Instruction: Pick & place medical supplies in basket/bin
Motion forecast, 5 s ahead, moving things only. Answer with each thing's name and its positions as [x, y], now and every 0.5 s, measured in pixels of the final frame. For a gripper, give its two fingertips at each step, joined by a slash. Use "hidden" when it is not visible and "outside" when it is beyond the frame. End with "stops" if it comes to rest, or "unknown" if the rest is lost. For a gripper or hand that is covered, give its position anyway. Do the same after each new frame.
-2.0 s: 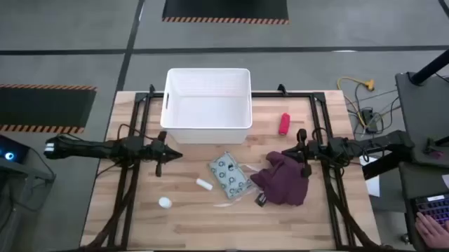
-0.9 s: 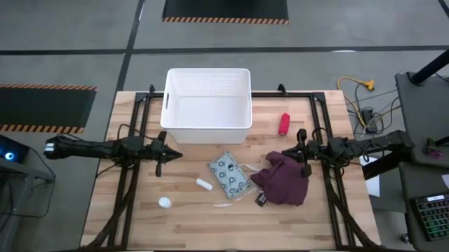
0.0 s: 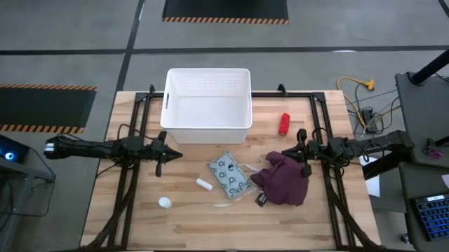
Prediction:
red bandage roll: [284, 124] [284, 124] [284, 124] [284, 124] [284, 124] [284, 124] [284, 124] [285, 123] [281, 113] [273, 77] [247, 96]
robot's right gripper: [281, 152]/[281, 152] [282, 151]/[282, 151] [285, 131]/[286, 130] [287, 120]/[295, 118] [279, 120]/[290, 120] [279, 118]/[290, 118] [278, 126]/[287, 126] [281, 125]/[285, 125] [275, 114]/[279, 114] [267, 77]/[269, 76] [241, 97]/[242, 94]

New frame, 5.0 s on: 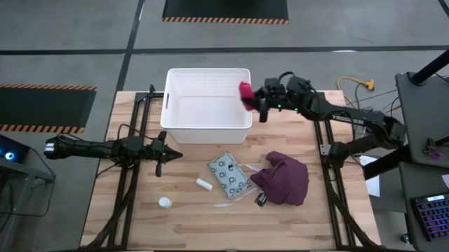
red bandage roll: [247, 96] [229, 94] [224, 117] [226, 121] stops
blue patterned wipes pack: [229, 175] [229, 175] [229, 175] [229, 175] [229, 175] [229, 175] [229, 175] [229, 175] [228, 175] [227, 172] [219, 162]
robot's right gripper: [241, 97]/[242, 94] [224, 98]/[226, 94] [224, 103]/[227, 93] [222, 142]/[221, 129] [231, 161]/[233, 151] [231, 165]/[237, 158] [231, 158]/[239, 153] [229, 166]/[237, 161] [230, 169]/[234, 165] [234, 167]/[234, 167] [228, 153]/[228, 153]

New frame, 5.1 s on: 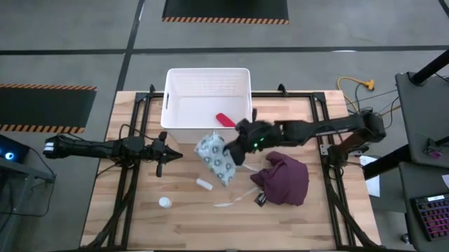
blue patterned wipes pack: [215, 158] [216, 112] [216, 89] [217, 80] [219, 80] [216, 92] [211, 104] [207, 112] stops
robot's right gripper: [225, 147]/[225, 147] [222, 100]/[222, 100] [223, 79]/[223, 79] [221, 71]/[221, 71] [223, 72]/[224, 69] [223, 73]/[227, 63] [219, 79]/[223, 68] [230, 153]/[228, 141] [222, 186]/[221, 175] [208, 184]/[209, 174] [202, 189]/[204, 179]

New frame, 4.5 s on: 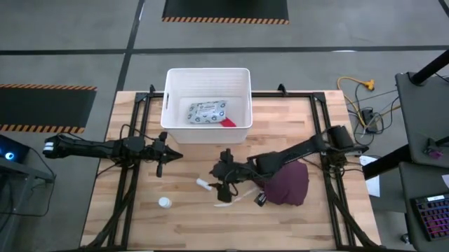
white gauze roll: [204, 184] [203, 184] [202, 184] [198, 166] [194, 138] [193, 114] [196, 104] hidden hidden hidden hidden
robot's right gripper: [208, 184]/[209, 174] [202, 189]/[204, 179] [205, 187]/[207, 179] [194, 178]/[194, 177] [191, 150]/[190, 149] [197, 114]/[197, 113] [198, 114]/[200, 103] [197, 121]/[198, 109] [241, 135]/[241, 130] [278, 137]/[278, 135] [290, 131]/[290, 130]

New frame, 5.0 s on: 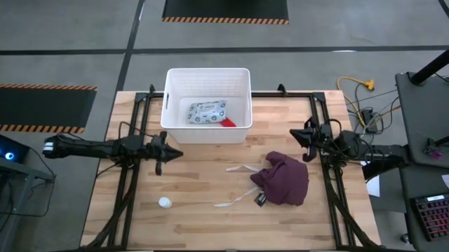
white pill bottle: [165, 202] [165, 202] [165, 202] [165, 202] hidden hidden hidden hidden [193, 188] [194, 160] [195, 113]
robot's left gripper: [183, 154]/[183, 154] [181, 145]/[179, 153] [179, 158]/[177, 167] [177, 177]/[175, 187] [171, 193]/[169, 207] [166, 196]/[164, 209] [165, 196]/[164, 208] [168, 197]/[166, 209] [178, 199]/[177, 207] [210, 135]/[214, 141] [196, 89]/[201, 94]

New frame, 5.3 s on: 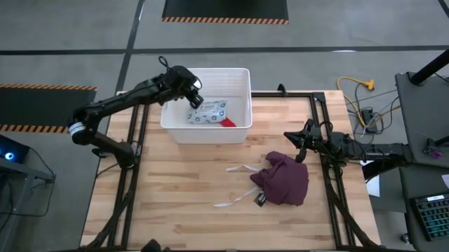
white pill bottle: [196, 85] hidden hidden [192, 98] stops
robot's left gripper: [190, 82]/[195, 87] [190, 87]/[195, 92] [193, 84]/[200, 92] [217, 77]/[223, 84] [242, 119]/[243, 121] [212, 138]/[212, 138] [179, 147]/[179, 147] [176, 151]/[176, 151] [180, 154]/[180, 154] stops
robot's right gripper: [284, 133]/[284, 133] [284, 132]/[285, 131] [285, 132]/[285, 131] [285, 131]/[285, 131] [285, 132]/[285, 132] [285, 132]/[285, 132] [285, 132]/[285, 132] [284, 145]/[284, 145] stops

